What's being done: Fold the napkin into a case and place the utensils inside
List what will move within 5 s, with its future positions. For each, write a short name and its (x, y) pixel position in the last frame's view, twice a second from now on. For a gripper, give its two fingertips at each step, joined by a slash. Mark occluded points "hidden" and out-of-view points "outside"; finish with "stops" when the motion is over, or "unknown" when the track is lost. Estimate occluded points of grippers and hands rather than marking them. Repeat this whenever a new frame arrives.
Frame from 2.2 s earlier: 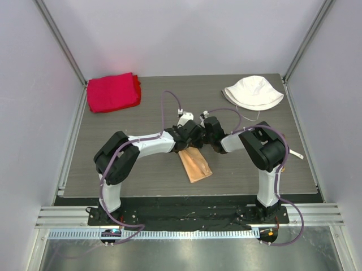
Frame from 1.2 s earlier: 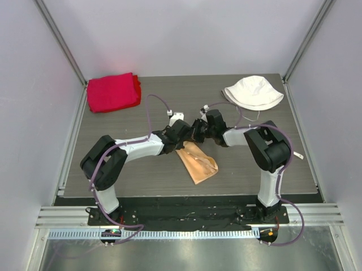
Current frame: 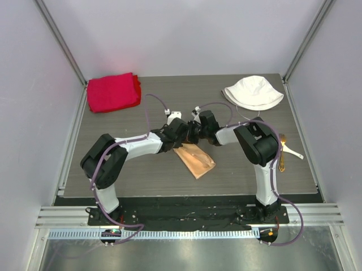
robot's left gripper: (177, 143)/(177, 143) (178, 144)/(178, 144) (176, 143)/(182, 143) (193, 162)/(193, 162) (195, 163)/(195, 163) (195, 163)/(195, 163) (195, 165)/(195, 165) (195, 167)/(195, 167) (197, 166)/(197, 166) (197, 168)/(197, 168) (203, 167)/(203, 167)
robot's right gripper: (176, 142)/(176, 142) (182, 142)/(182, 142) (205, 140)/(205, 140) (211, 151)/(212, 152) (209, 154)/(209, 154) (204, 160)/(204, 160) (211, 155)/(211, 155) (211, 157)/(211, 157) (205, 163)/(205, 163) (210, 152)/(218, 156) (217, 167)/(224, 174)

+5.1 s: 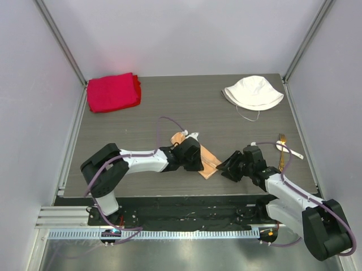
robot's left gripper: (203, 169)/(203, 169) (204, 172)/(204, 172) (205, 172)/(205, 172) (207, 171)/(207, 171) (209, 169)/(209, 169) (204, 169)/(205, 169) (208, 170)/(208, 170) (206, 171)/(206, 171) (189, 152)/(195, 151) (190, 159)/(193, 158) (190, 157)/(194, 154)
robot's right gripper: (217, 167)/(222, 173) (216, 164)/(219, 168) (216, 164)/(218, 166) (218, 163)/(218, 163) (213, 170)/(213, 170) (214, 170)/(214, 170) (211, 172)/(211, 172) stops

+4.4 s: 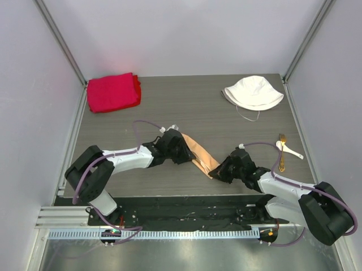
robot's left gripper: (191, 159)/(195, 157) (190, 157)/(194, 154) (192, 158)/(195, 154) (194, 155)/(197, 151) (194, 157)/(196, 154) (191, 159)/(193, 157) (193, 158)/(196, 154) (195, 157)/(198, 153) stops

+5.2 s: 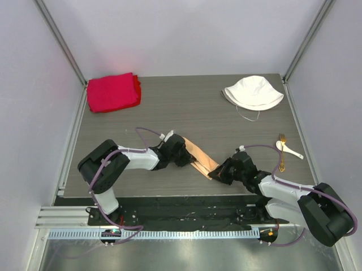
robot's left gripper: (194, 159)/(194, 159) (190, 156)/(191, 155) (197, 158)/(197, 158) (193, 162)/(193, 162) (193, 162)/(193, 162) (193, 162)/(193, 162) (194, 162)/(195, 162) (195, 161)/(196, 161) (191, 156)/(192, 155) (186, 148)/(189, 148) (147, 142)/(153, 139)
robot's right gripper: (209, 175)/(209, 175) (209, 175)/(209, 175) (209, 176)/(209, 176) (213, 165)/(221, 170) (216, 166)/(222, 169) (220, 168)/(220, 168) (221, 170)/(225, 172) (210, 163)/(214, 164) (206, 168)/(207, 168) (202, 157)/(209, 158) (186, 164)/(196, 155)

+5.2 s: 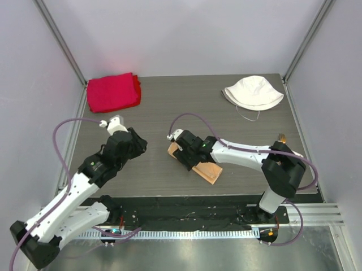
orange napkin: (195, 163) (195, 163) (195, 163) (195, 163) (194, 163) (193, 163) (183, 143) (168, 105) (174, 100) (179, 108) (183, 112)
robot's left gripper: (140, 144)/(146, 141) (137, 149)/(143, 146) (140, 154)/(147, 151) (134, 152)/(141, 149) (134, 152)/(141, 149) (133, 152)/(140, 149) (133, 152)/(140, 149) (134, 153)/(141, 149) (136, 152)/(143, 149) (136, 152)/(143, 149) (149, 144)/(156, 141)
robot's right gripper: (187, 165)/(195, 156) (182, 164)/(190, 155) (182, 162)/(191, 153) (181, 163)/(189, 155) (180, 162)/(185, 157) (181, 158)/(182, 157) (176, 133)/(176, 133) (170, 94)/(170, 94) (180, 90)/(180, 90) (189, 101)/(189, 102) (194, 108)/(198, 115)

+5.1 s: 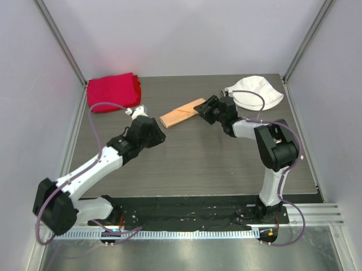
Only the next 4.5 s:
robot's left gripper: (157, 138)/(164, 135) (172, 119)/(175, 118) (171, 122)/(173, 121) (168, 119)/(170, 118) (166, 124)/(168, 123) (163, 125)/(166, 124) (181, 122)/(188, 120) (197, 151)/(206, 152) (194, 152)/(203, 155) (194, 153)/(203, 156)
robot's right gripper: (194, 108)/(200, 115) (193, 94)/(198, 94) (196, 108)/(197, 108) (197, 109)/(198, 109) (197, 107)/(199, 108) (199, 109)/(202, 110) (227, 103)/(243, 110) (277, 145)/(292, 158) (278, 149)/(285, 155) (273, 150)/(273, 150)

